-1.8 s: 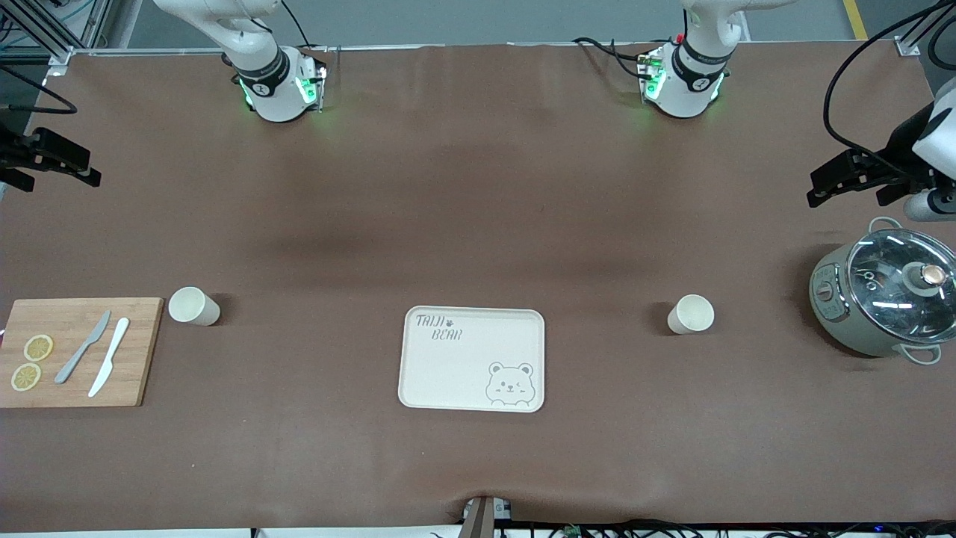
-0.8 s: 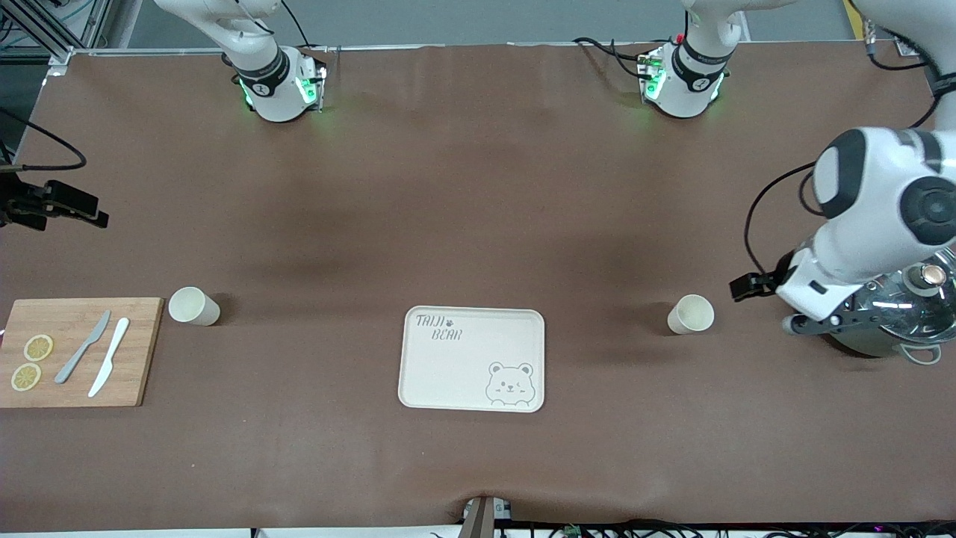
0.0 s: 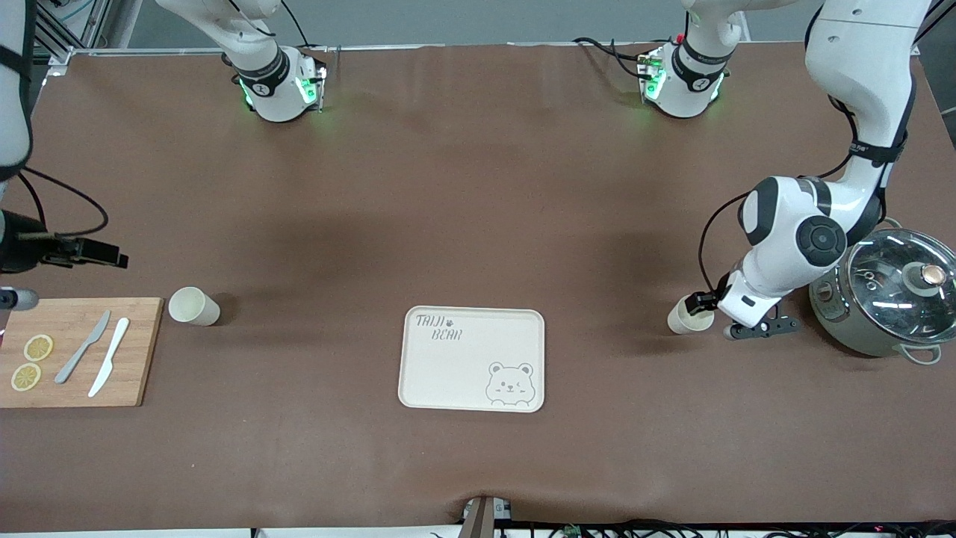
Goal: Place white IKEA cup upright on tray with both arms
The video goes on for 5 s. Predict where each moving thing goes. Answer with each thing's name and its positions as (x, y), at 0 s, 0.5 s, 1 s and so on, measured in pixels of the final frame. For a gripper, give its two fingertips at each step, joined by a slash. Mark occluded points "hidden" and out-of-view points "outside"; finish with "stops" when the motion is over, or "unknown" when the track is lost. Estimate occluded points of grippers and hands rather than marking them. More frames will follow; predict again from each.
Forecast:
white cup: (194, 306) (194, 306) (194, 306) (194, 306) (194, 306) (195, 301) (192, 294) (211, 304) (270, 323) (342, 334) (392, 333)
white cup: (690, 314) (687, 324) (683, 333) (627, 357) (572, 364) (530, 353) (512, 342) stops
robot's left gripper: (693, 312)/(725, 308) (705, 316)/(709, 315) (701, 332)/(703, 332) (649, 360)/(650, 360) (579, 370)/(580, 370) (541, 354)/(542, 354) (526, 344)/(531, 343) (535, 364)/(569, 357) (651, 388)/(698, 371) (771, 369)/(827, 352) (843, 325)/(909, 314)
robot's right gripper: (76, 264)/(125, 264) (106, 283)/(148, 286) (118, 290)/(157, 295) (141, 291)/(175, 297) (165, 294)/(184, 299) (180, 295)/(181, 295) (173, 286)/(174, 286) (184, 298)/(185, 299) (257, 316)/(258, 316) (333, 324)/(334, 325) (389, 321)/(390, 322)

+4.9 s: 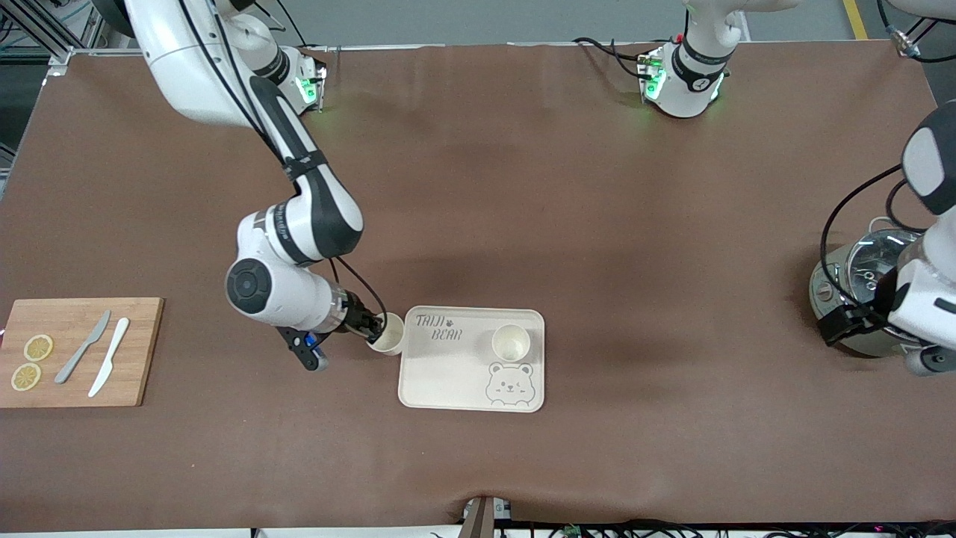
white cup: (387, 333) (406, 332) (423, 332) stops
robot's left gripper: (830, 340)/(893, 328) (862, 289)/(933, 284) (861, 244)/(929, 243) (820, 193)/(887, 193) (833, 173)/(903, 173) (836, 152)/(906, 150) (838, 155)/(908, 153) (826, 157)/(895, 158) (822, 157)/(890, 158) (819, 151)/(888, 152) (821, 147)/(890, 149)
robot's right gripper: (378, 321)/(379, 322) (409, 320)/(409, 321) (414, 319)/(417, 323) (403, 315)/(424, 342) (390, 313)/(415, 345) (288, 299)/(313, 337) (138, 257)/(174, 286) (30, 200)/(81, 209) (23, 189)/(82, 190) (20, 184)/(85, 181) (20, 184)/(85, 181)

